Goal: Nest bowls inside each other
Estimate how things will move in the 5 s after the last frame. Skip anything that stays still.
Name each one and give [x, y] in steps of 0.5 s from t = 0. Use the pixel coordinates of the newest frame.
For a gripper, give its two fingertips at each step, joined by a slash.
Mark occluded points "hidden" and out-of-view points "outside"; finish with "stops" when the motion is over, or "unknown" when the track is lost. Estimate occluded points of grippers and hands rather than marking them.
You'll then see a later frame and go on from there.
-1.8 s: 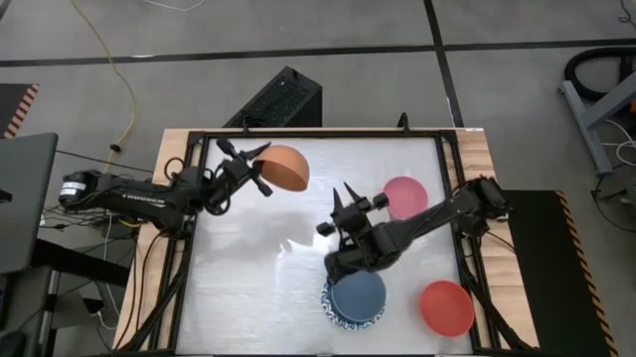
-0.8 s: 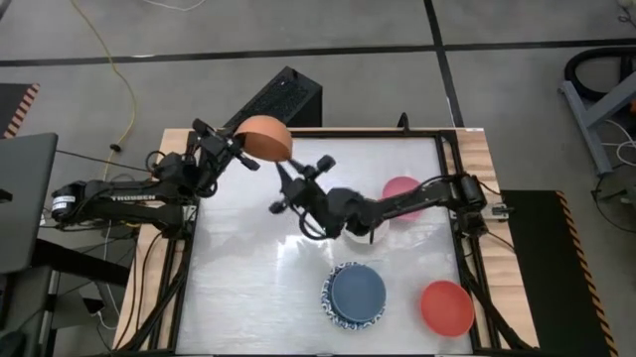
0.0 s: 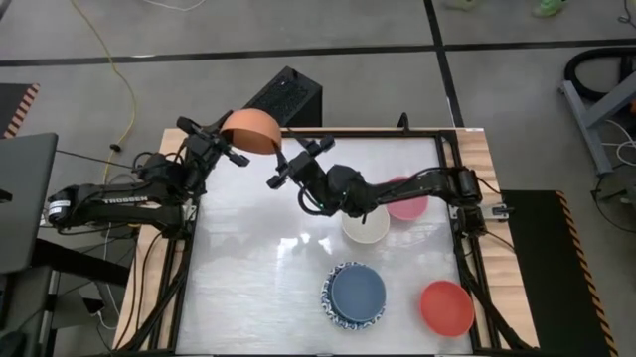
orange bowl: [251, 132] [259, 131] [267, 127] [274, 122] [289, 123] [332, 146] [368, 181] [370, 253] [368, 264] [366, 276] [363, 285]
robot's left gripper: [232, 112]/[233, 112] [241, 114]/[242, 114] [248, 118]/[255, 124] [244, 118]/[261, 132] [246, 123]/[262, 138] [252, 135]/[266, 150] [263, 157]/[273, 174] [269, 178]/[276, 196] [271, 185]/[277, 203] stops
robot's right gripper: [274, 141]/[290, 130] [282, 132]/[289, 128] [287, 129]/[288, 129] [289, 126]/[290, 125] [304, 107]/[304, 107] [333, 114]/[334, 114] [380, 169]/[380, 169] [377, 242]/[377, 242] [371, 265]/[371, 265] stops

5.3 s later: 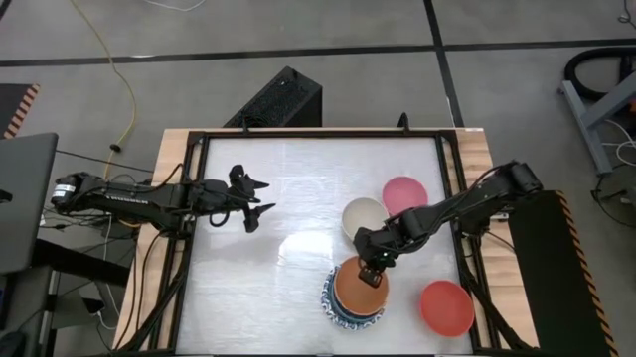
orange bowl: [361, 286] [360, 291] [357, 297] stops
robot's right gripper: [368, 270]/[368, 269] [368, 275]/[369, 274] [364, 281]/[365, 278] [361, 287]/[366, 277] [368, 284]/[374, 273] [363, 279]/[366, 270] [364, 283]/[366, 276] [367, 275]/[369, 269] [368, 274]/[369, 273] [370, 271]/[371, 270] [390, 249]/[390, 248]

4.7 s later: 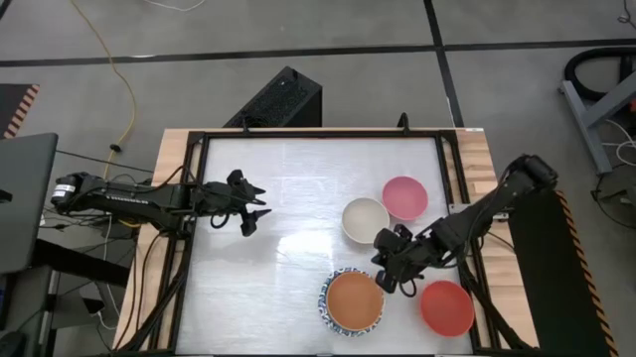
red bowl: [446, 308] [446, 308] [446, 308] [446, 308] [446, 308] [446, 308] [446, 310] [416, 305] [409, 294] [415, 299] [417, 305]
robot's right gripper: [372, 263]/[373, 261] [410, 261]/[411, 260] [436, 284]/[440, 279] [451, 290]/[458, 279] [447, 284]/[454, 271] [442, 284]/[449, 271] [448, 291]/[452, 284] [432, 289]/[432, 288] [430, 283]/[430, 283] [438, 292]/[439, 292] [437, 295]/[438, 295]

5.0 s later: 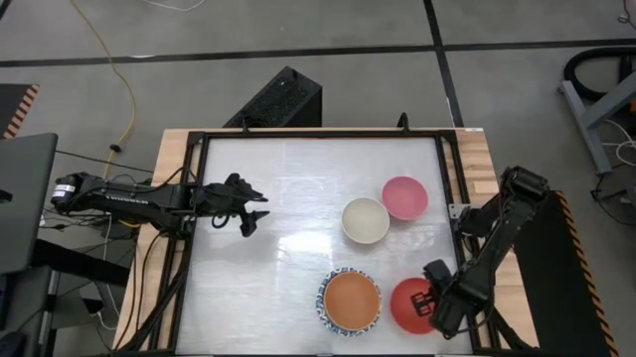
red bowl: [417, 305] [417, 302] [416, 298] [409, 290] [397, 280] [386, 276] [381, 278] [373, 275] [368, 267] [363, 275] [359, 284]
robot's left gripper: [264, 196]/[269, 212] [264, 198]/[270, 214] [264, 210]/[267, 227] [271, 232]/[268, 253] [270, 238]/[266, 260] [268, 245]/[263, 266] [267, 252]/[260, 274] [268, 257]/[259, 280] [270, 263]/[261, 286] [269, 267]/[259, 289] [267, 269]/[257, 290]
robot's right gripper: [437, 295]/[438, 295] [435, 300]/[436, 300] [441, 285]/[441, 285] [431, 275]/[432, 275] [417, 264]/[417, 263] [405, 257]/[406, 257] [399, 262]/[399, 262] [390, 258]/[391, 258] [385, 251]/[386, 251] [383, 252]/[383, 251] [376, 271]/[376, 270]

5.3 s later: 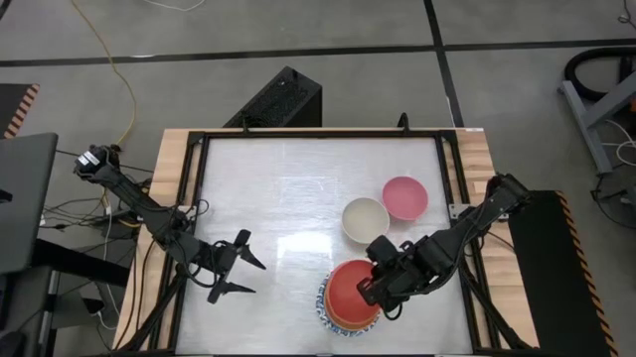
red bowl: [356, 291] [346, 289] [352, 306] [357, 300] stops
robot's left gripper: [266, 270]/[256, 291] [272, 273]/[263, 294] [273, 286]/[263, 307] [272, 287]/[262, 307] [272, 287]/[262, 307] [272, 287]/[262, 307] [272, 287]/[262, 307] [272, 287]/[262, 307] [273, 284]/[264, 304] stops
robot's right gripper: [372, 274]/[373, 273] [361, 271]/[362, 270] [366, 288]/[366, 288] [373, 285]/[373, 284] [370, 279]/[371, 278] [374, 285]/[374, 284] [367, 282]/[372, 279] [369, 285]/[375, 279] [370, 277]/[376, 271] [372, 260]/[373, 259] [368, 253]/[369, 252]

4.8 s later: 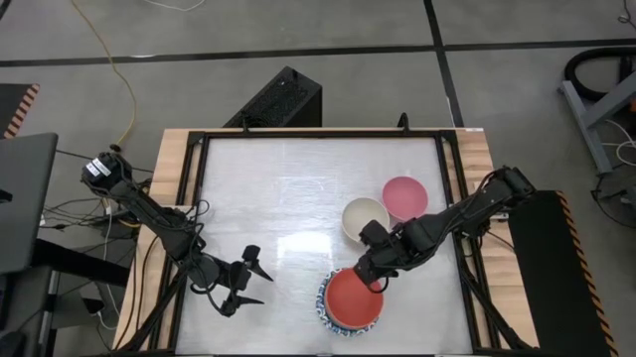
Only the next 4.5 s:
robot's left gripper: [273, 282]/[265, 302] [273, 281]/[265, 302] [273, 282]/[265, 302] [273, 281]/[265, 302] [272, 275]/[266, 296] [270, 272]/[266, 292] [274, 265]/[271, 285] [277, 260]/[275, 280] [279, 254]/[278, 273] [281, 248]/[281, 267]
robot's right gripper: [370, 256]/[371, 255] [363, 256]/[363, 255] [360, 253]/[361, 253] [359, 243]/[359, 243] [372, 225]/[376, 222] [386, 210]/[396, 205] [408, 210]/[418, 205] [399, 215]/[407, 204] stops

